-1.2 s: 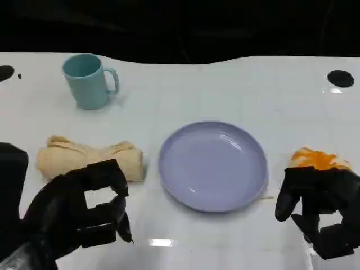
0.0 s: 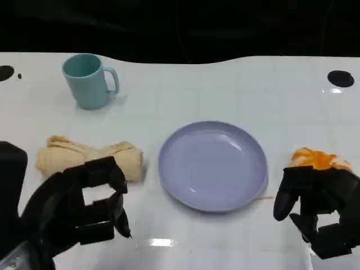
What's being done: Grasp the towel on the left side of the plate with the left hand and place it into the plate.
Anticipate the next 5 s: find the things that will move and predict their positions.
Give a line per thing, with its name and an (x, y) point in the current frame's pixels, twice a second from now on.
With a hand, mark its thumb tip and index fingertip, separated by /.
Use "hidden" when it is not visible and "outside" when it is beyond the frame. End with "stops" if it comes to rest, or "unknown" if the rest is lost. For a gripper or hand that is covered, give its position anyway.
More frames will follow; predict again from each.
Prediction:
rolled beige towel: (90, 160) (90, 160) (90, 160) (90, 160) (88, 160) (88, 160) (98, 153) (136, 121) (190, 134) (209, 156) (210, 165)
left black robot hand: (120, 195)/(125, 192) (119, 180)/(132, 151) (105, 178)/(117, 119) (100, 173)/(112, 133) (94, 170)/(107, 142) (94, 170)/(106, 145) (103, 164)/(114, 141) (138, 139)/(151, 109) (187, 151)/(205, 119) (206, 165)/(230, 127) (203, 167)/(226, 124)
right black robot hand: (290, 214)/(278, 218) (283, 215)/(271, 219) (282, 214)/(271, 218) (282, 214)/(270, 219) (282, 217)/(271, 222) (284, 219)/(272, 224) (285, 219)/(273, 224) (284, 220)/(272, 224) stops

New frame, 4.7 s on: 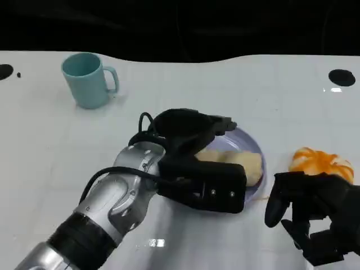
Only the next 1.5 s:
left black robot hand: (208, 168)/(235, 125) (201, 167)/(220, 123) (178, 173)/(194, 139) (133, 191)/(151, 184)

